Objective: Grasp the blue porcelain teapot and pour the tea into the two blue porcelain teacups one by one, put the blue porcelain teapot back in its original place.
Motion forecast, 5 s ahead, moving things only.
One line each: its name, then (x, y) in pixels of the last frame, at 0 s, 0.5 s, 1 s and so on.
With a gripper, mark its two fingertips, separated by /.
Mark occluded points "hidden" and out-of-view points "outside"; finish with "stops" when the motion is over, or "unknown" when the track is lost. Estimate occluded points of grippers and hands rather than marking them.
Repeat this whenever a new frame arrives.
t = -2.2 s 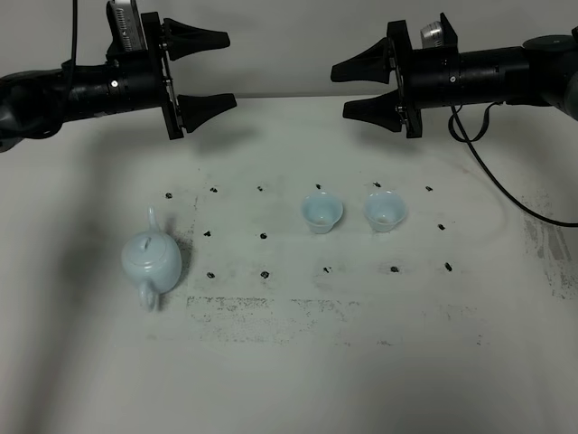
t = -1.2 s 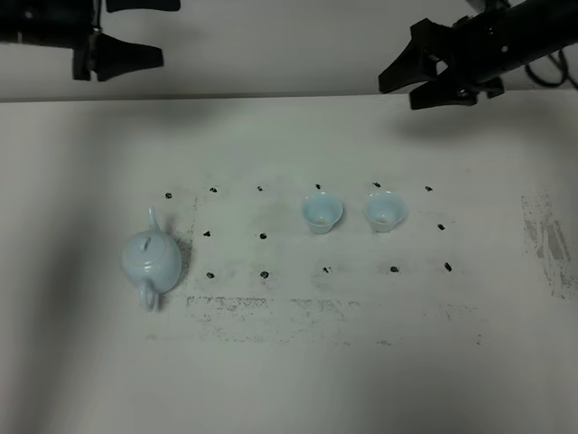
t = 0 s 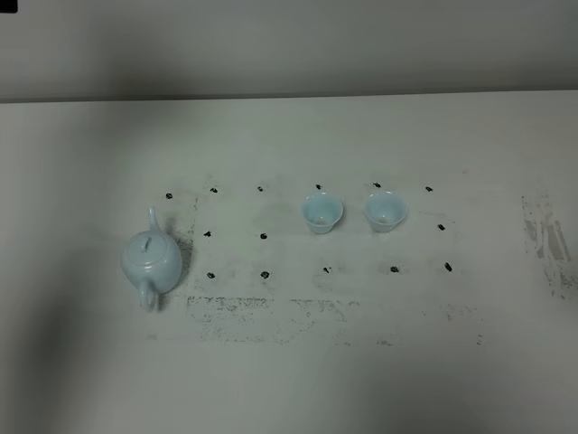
left gripper: (17, 5)/(0, 7) (64, 31)/(18, 48) (84, 42)/(26, 65) (84, 41)/(26, 65) (93, 46)/(34, 67) (108, 56)/(47, 72) (253, 153)/(191, 137) (316, 257)/(272, 234) (271, 286)/(229, 261) (236, 297)/(195, 272) (200, 308)/(161, 283)

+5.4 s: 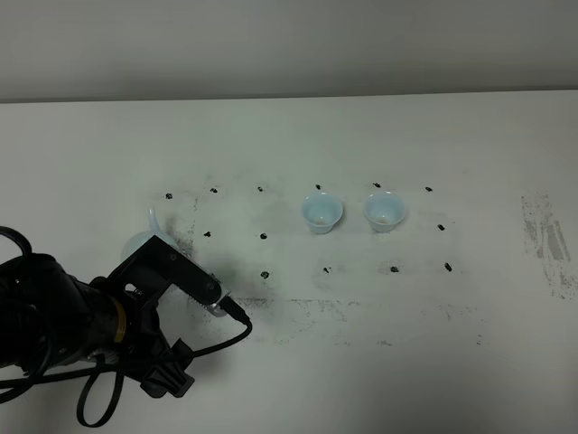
left gripper: (172, 316)/(134, 292) (176, 311)/(138, 287) (181, 309)/(145, 285) (184, 311)/(150, 285) (183, 315)/(149, 289) (182, 319)/(150, 291) (181, 323)/(152, 292) (177, 327)/(151, 293) (161, 330)/(140, 296) (156, 325)/(128, 296) (163, 320)/(128, 296)

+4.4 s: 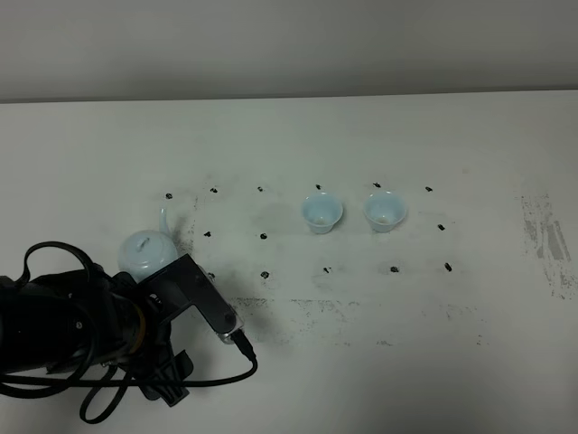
left gripper: (155, 326)/(128, 296) (161, 321)/(128, 296) (167, 315)/(129, 296) (166, 313)/(130, 293) (163, 317)/(131, 290) (161, 319)/(131, 290) (160, 320)/(130, 291) (157, 317)/(126, 291) (153, 314)/(120, 290) (146, 308)/(111, 287) (135, 308)/(98, 288)

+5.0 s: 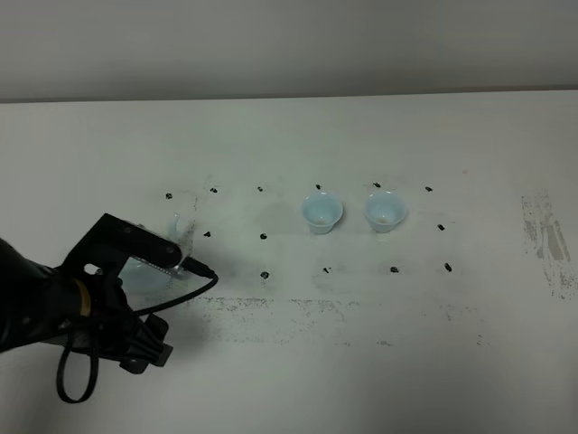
left gripper: (142, 307)/(104, 288) (61, 310)/(27, 286) (53, 302)/(20, 278) (77, 301)/(44, 279) (99, 300)/(68, 278) (114, 298)/(85, 275) (120, 295)/(92, 271) (121, 295)/(95, 269) (124, 294)/(99, 269) stops

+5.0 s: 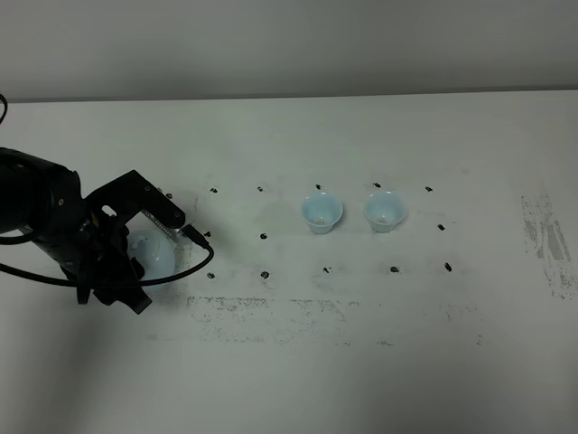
left gripper: (128, 293)/(103, 269) (128, 295)/(103, 270) (130, 292)/(103, 271) (131, 291)/(104, 270) (130, 292)/(103, 270) (130, 293)/(103, 272) (131, 294)/(104, 272) (130, 293)/(105, 273) (127, 290)/(108, 276) (123, 288)/(112, 278) (121, 285)/(115, 281)

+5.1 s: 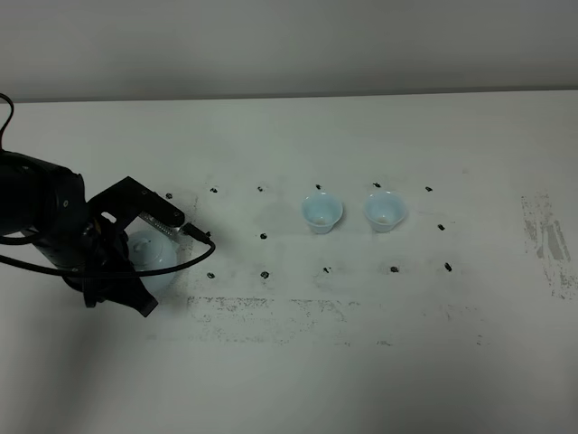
blue porcelain teapot: (147, 260) (147, 259) (149, 257) (150, 248) (155, 225) (167, 193) (208, 188) (264, 160) (310, 135) (330, 133) (360, 144)
left gripper: (120, 285)/(116, 281) (120, 284)/(116, 280) (121, 280)/(116, 277) (123, 272)/(118, 268) (124, 245)/(120, 241) (130, 203)/(128, 197) (169, 188)/(169, 183) (227, 155)/(228, 149) (275, 126)/(277, 121) (296, 120)/(298, 115) (329, 127)/(331, 122)

